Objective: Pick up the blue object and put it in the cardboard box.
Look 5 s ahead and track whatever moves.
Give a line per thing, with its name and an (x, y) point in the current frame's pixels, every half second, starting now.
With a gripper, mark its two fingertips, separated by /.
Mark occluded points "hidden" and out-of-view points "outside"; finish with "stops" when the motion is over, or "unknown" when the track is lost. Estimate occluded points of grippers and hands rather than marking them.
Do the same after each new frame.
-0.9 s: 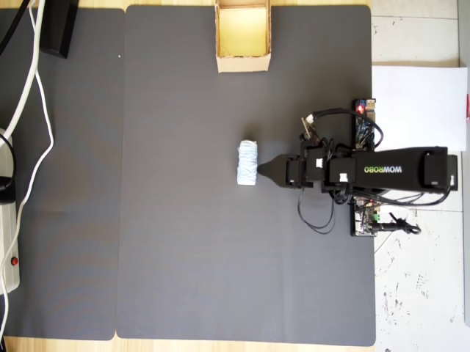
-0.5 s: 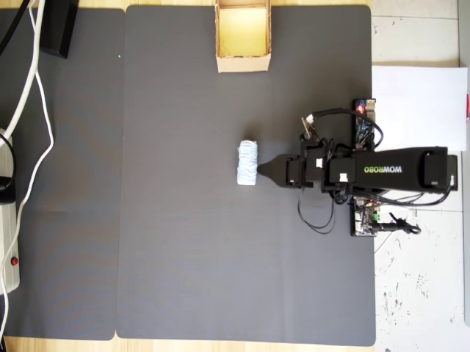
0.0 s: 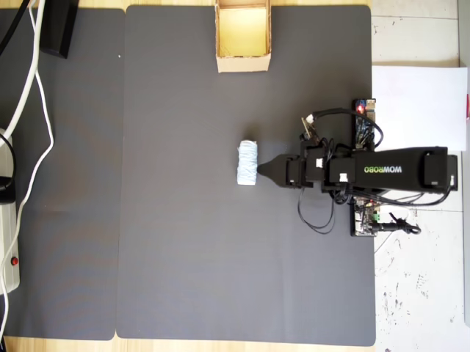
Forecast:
light blue twine spool: (248, 163) (248, 163) (248, 163) (248, 163) (248, 163) (248, 163) (248, 163) (248, 163) (248, 163) (241, 157) (243, 137)
black robot gripper: (258, 169)/(260, 170) (258, 169)/(260, 170) (258, 169)/(260, 170) (258, 169)/(260, 170) (257, 168)/(260, 169) (254, 165)/(259, 167) (247, 161)/(262, 166) (239, 165)/(262, 166) (232, 165)/(256, 165) (231, 160)/(249, 161) (235, 138)/(249, 142)

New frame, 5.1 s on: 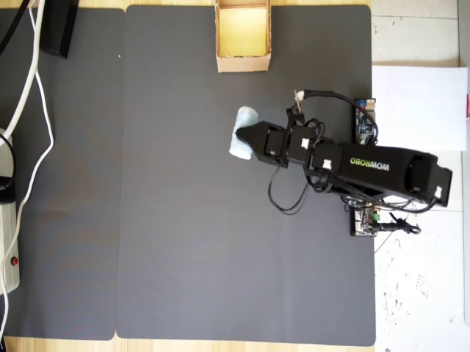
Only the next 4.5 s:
light blue twine spool: (244, 133) (234, 43) (248, 30) (250, 33) (248, 39) stops
black robot gripper: (236, 133)/(250, 138) (228, 33)/(239, 51) (243, 18)/(253, 38) (243, 18)/(253, 43) (240, 36)/(250, 64) (240, 113)/(251, 128) (251, 162)/(256, 166) (256, 168)/(259, 169) stops

